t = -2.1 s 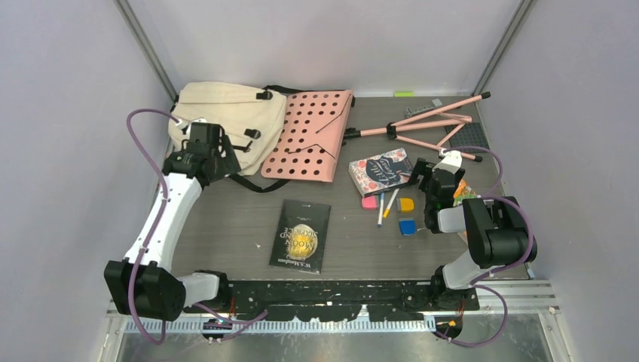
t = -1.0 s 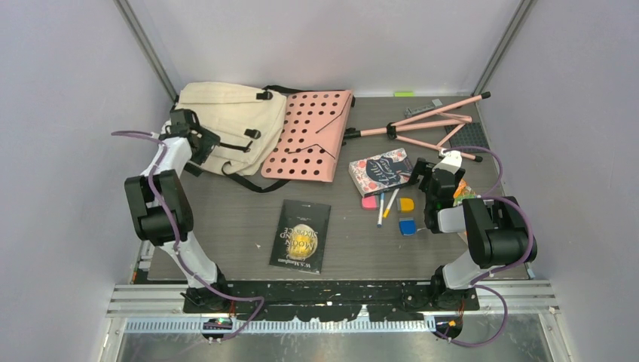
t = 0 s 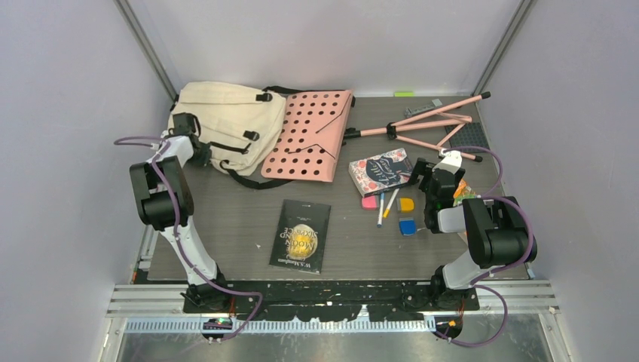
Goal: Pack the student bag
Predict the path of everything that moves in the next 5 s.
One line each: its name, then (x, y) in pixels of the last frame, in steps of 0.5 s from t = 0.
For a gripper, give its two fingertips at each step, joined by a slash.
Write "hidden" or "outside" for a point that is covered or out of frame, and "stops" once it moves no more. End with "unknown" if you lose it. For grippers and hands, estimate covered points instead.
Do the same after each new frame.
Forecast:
cream backpack: (228, 126) (219, 123) (205, 110) (220, 106) (259, 137) (263, 138) (261, 139) (256, 148) (248, 166) (272, 165) (285, 156)
robot's left gripper: (208, 160)/(208, 160) (189, 133)/(189, 132) (191, 86)/(192, 85) (226, 74)/(226, 74) (258, 104)/(259, 104) (269, 99)/(269, 99) (271, 98)/(272, 98) (252, 98)/(253, 98) (246, 113)/(247, 112) (241, 128)/(272, 120) (230, 175)/(256, 163)
robot's right gripper: (418, 168)/(444, 175) (425, 147)/(453, 155) (429, 113)/(458, 125) (361, 109)/(388, 105) (301, 146)/(320, 126) (291, 166)/(310, 139) (293, 171)/(310, 146) (291, 156)/(292, 154) (289, 161)/(291, 160) (320, 160)/(323, 159) (331, 153)/(334, 152)

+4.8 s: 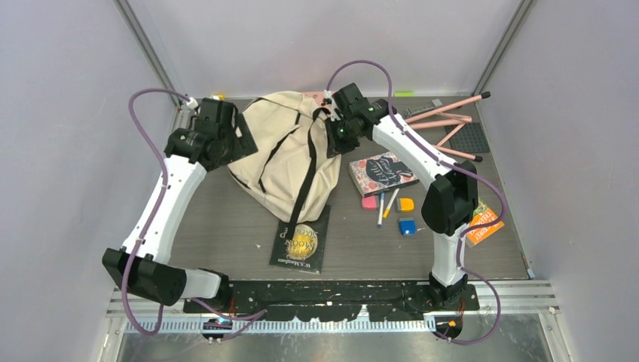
cream backpack: (284, 156) (289, 155) (287, 155) (286, 155) (281, 153) (278, 154) (279, 165) (280, 176) stops
robot's left gripper: (225, 160)/(253, 149) (234, 185)/(259, 172) (215, 180)/(235, 161) (213, 159)/(234, 146) (232, 151)/(233, 151) (225, 169)/(225, 168) (220, 210)/(231, 200) (218, 159)/(235, 146) (248, 145)/(261, 144) (246, 151)/(254, 152) (247, 158)/(253, 159)
robot's right gripper: (330, 155)/(333, 155) (325, 138)/(347, 131) (334, 157)/(358, 150) (324, 162)/(347, 159) (329, 156)/(329, 156) (329, 131)/(329, 131) (322, 133)/(327, 131) (329, 122)/(353, 114) stops

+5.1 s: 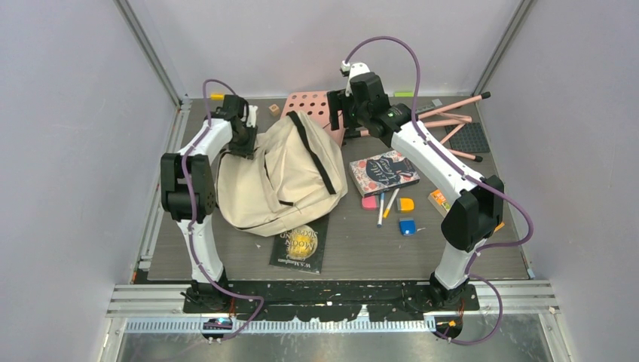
cream backpack: (280, 176) (280, 176) (280, 176) (280, 177) (280, 177) (280, 179) (280, 179) (284, 188) (287, 194) stops
robot's left gripper: (247, 156)/(253, 157) (249, 153)/(253, 154) (254, 159)/(255, 159) (245, 158)/(245, 158) (245, 152)/(252, 151) (226, 158)/(251, 156) (211, 167)/(231, 167) (229, 198)/(230, 197) (216, 205)/(237, 197) (223, 187)/(246, 178) (235, 197)/(246, 192)
robot's right gripper: (331, 120)/(356, 114) (332, 121)/(357, 115) (336, 126)/(360, 120) (322, 148)/(341, 139) (307, 159)/(330, 148) (317, 185)/(341, 172) (328, 183)/(348, 173) (341, 182)/(347, 180) (341, 180)/(350, 177) (305, 200)/(324, 185) (270, 204)/(285, 191)

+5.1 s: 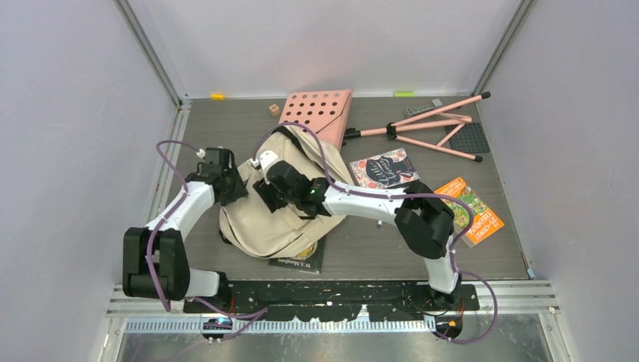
cream backpack: (287, 194) (288, 198) (291, 204) (291, 204) (291, 204) (291, 204) (291, 206) (293, 208) stops
robot's left gripper: (236, 198)/(245, 194) (234, 201)/(241, 197) (234, 196)/(242, 192) (246, 192)/(253, 189) (253, 192)/(256, 191) (251, 190)/(251, 190) (234, 188)/(234, 188) (226, 198)/(227, 198) (230, 206)/(231, 206) stops
robot's right gripper: (265, 200)/(278, 188) (279, 195)/(279, 195) (290, 203)/(290, 203) (289, 204)/(289, 204) (289, 205)/(289, 205) (289, 205)/(289, 205) (292, 204)/(292, 204) (293, 204)/(293, 204) (287, 207)/(296, 201) (293, 168)/(314, 152) (286, 164)/(301, 147)

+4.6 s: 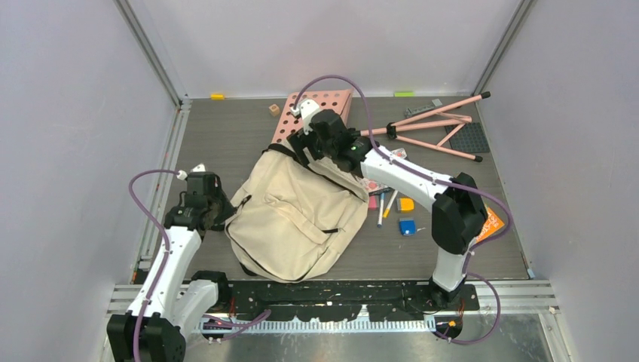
cream backpack: (295, 212) (295, 211) (296, 207) (298, 201) (300, 201) (300, 201) (299, 196) (298, 186) (299, 190) stops
robot's right gripper: (297, 154)/(318, 137) (292, 157)/(295, 154) (309, 144)/(309, 144) (319, 137)/(320, 137) (310, 136)/(332, 126) (287, 183)/(306, 165) (289, 184)/(292, 181) (290, 165)/(290, 165) (277, 172)/(292, 164) (249, 180)/(265, 181) (238, 189)/(252, 191)

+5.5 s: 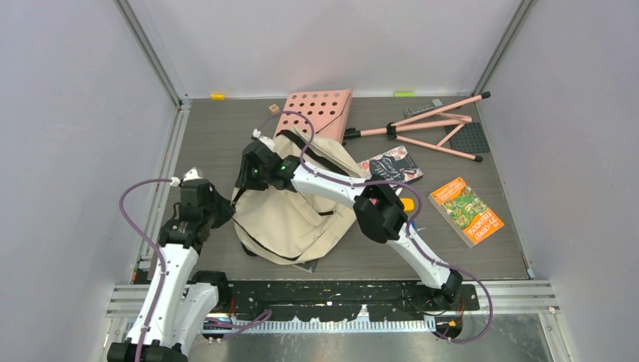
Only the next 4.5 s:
robot's left gripper: (232, 209)/(232, 209) (231, 211)/(231, 211) (229, 211)/(229, 210) (238, 208)/(238, 208) (236, 211)/(236, 211) (233, 206)/(233, 206) (242, 217)/(242, 217) stops
robot's right gripper: (237, 186)/(245, 187) (241, 187)/(241, 187) (243, 172)/(243, 172) (250, 155)/(250, 155) (253, 150)/(253, 150) (258, 142)/(258, 142) (261, 136)/(261, 136) (265, 139)/(283, 142) (235, 194)/(255, 185) (244, 197)/(248, 195)

